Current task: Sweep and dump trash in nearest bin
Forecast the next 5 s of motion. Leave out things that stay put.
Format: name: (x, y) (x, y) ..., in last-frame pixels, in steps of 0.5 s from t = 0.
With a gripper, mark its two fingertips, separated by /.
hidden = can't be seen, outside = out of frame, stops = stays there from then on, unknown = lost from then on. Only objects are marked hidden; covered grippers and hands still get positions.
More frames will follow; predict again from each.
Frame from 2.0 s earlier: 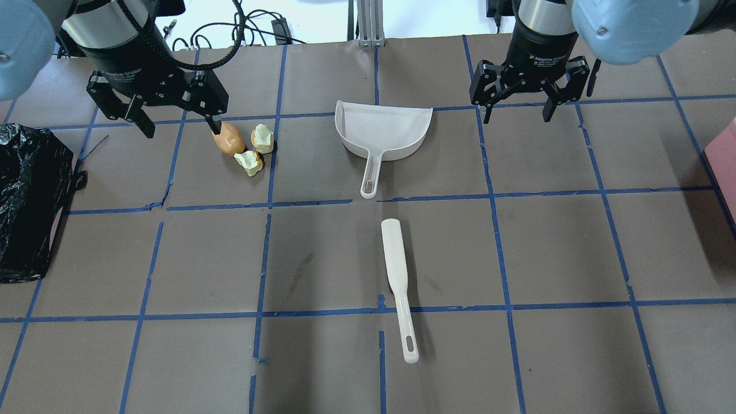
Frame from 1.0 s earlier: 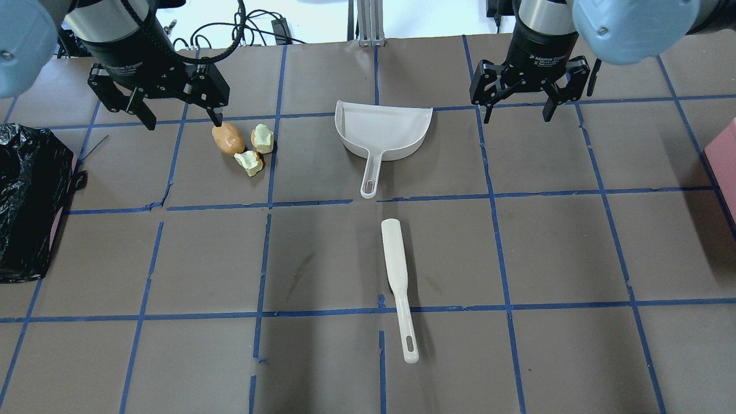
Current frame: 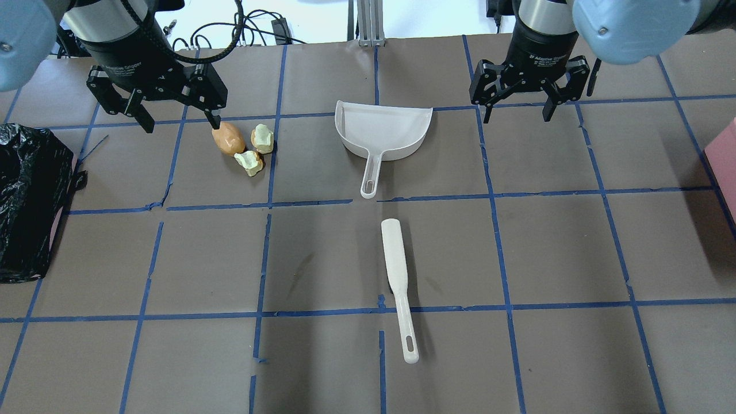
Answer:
white dustpan: (382, 136) (382, 136) (382, 136) (382, 136) (382, 136) (382, 136) (382, 136) (382, 136) (382, 136) (371, 129) (353, 117)
robot's left gripper: (157, 131)/(217, 127) (164, 138)/(223, 134) (219, 141)/(272, 141) (248, 148)/(296, 149) (280, 159)/(326, 163) (322, 159)/(365, 166) (346, 169)/(388, 176) (354, 179)/(394, 185) (358, 186)/(391, 190) (366, 189)/(384, 190) (367, 180)/(382, 181)
robot's right gripper: (487, 119)/(543, 118) (486, 120)/(542, 118) (480, 128)/(536, 127) (449, 170)/(504, 170) (427, 238)/(480, 243) (390, 290)/(442, 291) (387, 320)/(437, 318) (387, 330)/(437, 326) (390, 337)/(438, 333) (387, 340)/(433, 335) (401, 339)/(414, 337)

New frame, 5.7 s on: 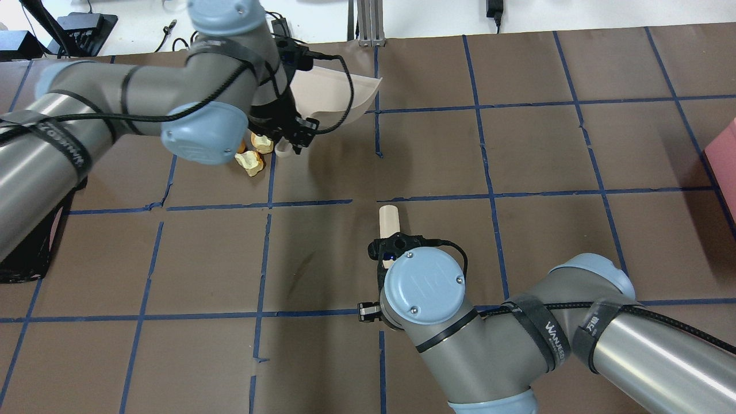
white dustpan: (325, 100) (245, 101) (194, 122) (164, 139) (159, 151) (156, 159) (156, 163) (155, 167) stops
white hand brush: (394, 270) (392, 272) (396, 278) (398, 281) (399, 282) (399, 282) (399, 282) (399, 282) (398, 282) (393, 268) (374, 226)
robot's left gripper: (283, 147)/(298, 151) (180, 142)/(194, 150) (99, 155)/(108, 166) (69, 169)/(76, 181) (65, 182)/(71, 194) (61, 178)/(63, 191) (61, 179)/(63, 191) (65, 183)/(66, 195) (68, 182)/(69, 195) stops
robot's right gripper: (392, 315)/(397, 314) (390, 325)/(406, 324) (377, 330)/(425, 326) (381, 325)/(429, 317) (387, 323)/(434, 310) (391, 329)/(436, 312) (393, 335)/(438, 318) (397, 333)/(434, 320) (406, 329)/(423, 323) (404, 318)/(417, 314) (383, 270)/(396, 266)

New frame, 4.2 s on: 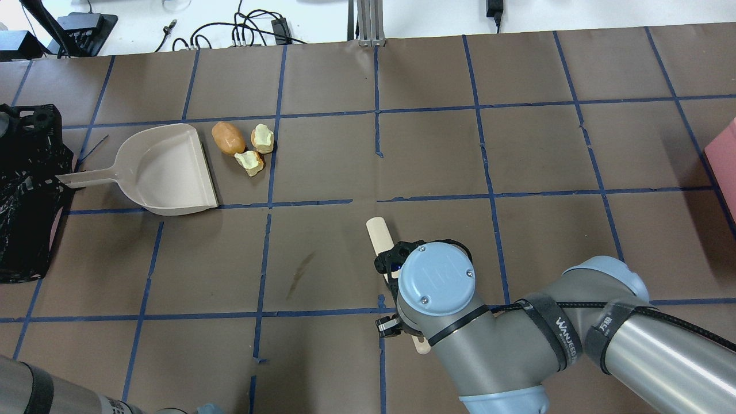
white hand brush: (397, 282) (387, 254) (364, 206) (333, 149) (308, 120) (292, 113) (275, 116) (267, 129) (257, 142) (242, 151) (221, 154)
robot's left gripper: (70, 182)/(71, 195) (72, 183)/(72, 195) (74, 179)/(74, 191) (76, 173)/(76, 185) (87, 172)/(86, 184) stops
robot's right gripper: (406, 327)/(421, 322) (397, 300)/(410, 296) (371, 250)/(385, 246) (339, 192)/(352, 190) (316, 168)/(329, 166) (299, 159)/(311, 158) (284, 165)/(296, 163) (275, 178)/(288, 176) (265, 192)/(277, 189) (248, 200)/(261, 197) (229, 204)/(241, 201)

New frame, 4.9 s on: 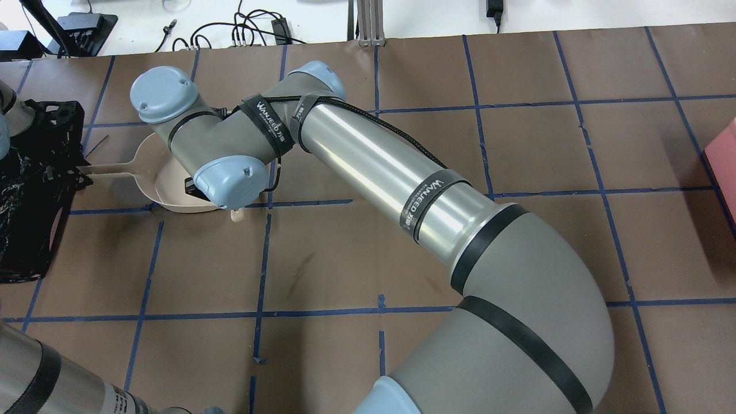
white hand brush: (225, 154) (204, 155) (220, 131) (251, 123) (251, 135) (235, 155) (209, 172) (185, 174) (200, 154) (248, 117) (289, 122)
brown bread roll: hidden hidden hidden (213, 137) (211, 135) (209, 133) (197, 134) hidden hidden hidden (186, 131)
pale bread chunk with crust: hidden (236, 175) (236, 175) (236, 175) hidden hidden hidden hidden hidden hidden (182, 182)
robot's right gripper: (233, 203)/(245, 200) (206, 208)/(219, 206) (221, 181)/(234, 179) (264, 168)/(276, 165) (261, 181)/(273, 178) (246, 207)/(258, 203) (215, 221)/(227, 217) (176, 236)/(189, 232) (195, 208)/(208, 204) (244, 164)/(257, 161) (301, 164)/(313, 162)

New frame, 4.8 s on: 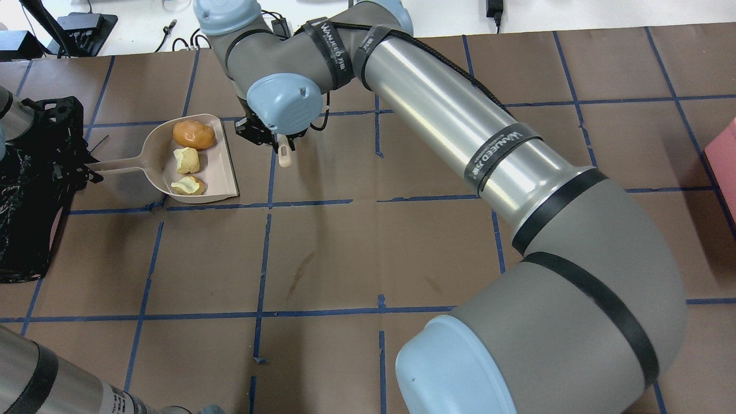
white dustpan: (181, 160) (166, 152) (151, 145) (98, 138) (43, 139) (7, 166) hidden hidden hidden hidden hidden
white hand brush: (274, 98) (306, 149) (338, 200) (361, 250) (376, 285) (371, 293) (374, 286) (377, 284) (378, 285) (379, 286) (386, 286)
brown bread roll: (194, 135) (177, 127) (159, 119) (102, 112) (39, 114) hidden hidden hidden hidden (13, 183) (13, 183)
pale yellow bread chunk: (186, 160) (172, 153) (157, 146) (105, 140) (45, 143) hidden hidden hidden hidden (2, 214) (2, 205)
pale bread chunk with crust: (187, 185) (176, 178) (163, 170) (115, 162) (58, 166) hidden hidden hidden hidden hidden hidden
robot's left gripper: (102, 170)/(102, 182) (100, 168)/(102, 180) (72, 172)/(75, 183) (18, 180)/(23, 191) outside outside outside outside outside outside outside
robot's right gripper: (278, 152)/(290, 149) (320, 194)/(333, 192) (337, 249)/(352, 248) (359, 302)/(374, 301) (373, 335)/(387, 335) (367, 347)/(381, 346) (374, 332)/(388, 330) (376, 331)/(390, 330) (376, 332)/(390, 332) (376, 333)/(390, 332) (367, 332)/(400, 330)

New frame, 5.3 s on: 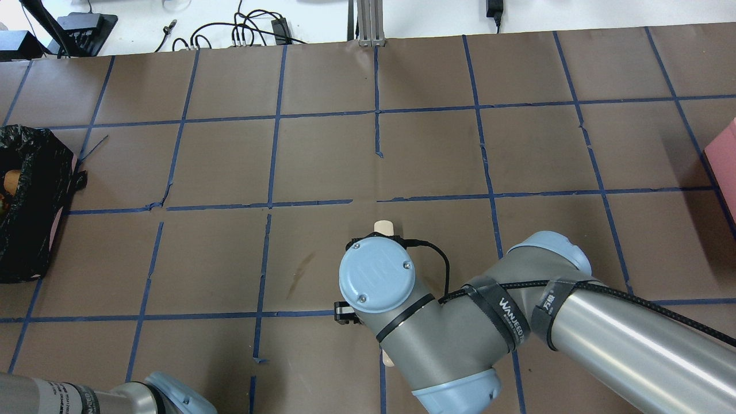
white dustpan: hidden hidden hidden hidden (44, 128) (119, 116) (194, 111) (262, 119) (313, 129) (356, 140) (365, 139)
robot's left gripper: outside outside outside outside outside (40, 153)/(53, 162) (131, 146)/(147, 151) (217, 156)/(233, 159) (284, 175)/(299, 177) (328, 186)/(343, 188) (345, 190)/(361, 191)
robot's right gripper: (363, 318)/(403, 316) (371, 254)/(423, 253) (408, 180)/(463, 182) (424, 101)/(482, 102) (445, 82)/(502, 81) (453, 83)/(510, 82) (465, 86)/(521, 82) (470, 94)/(526, 91) (472, 95)/(527, 92) stops

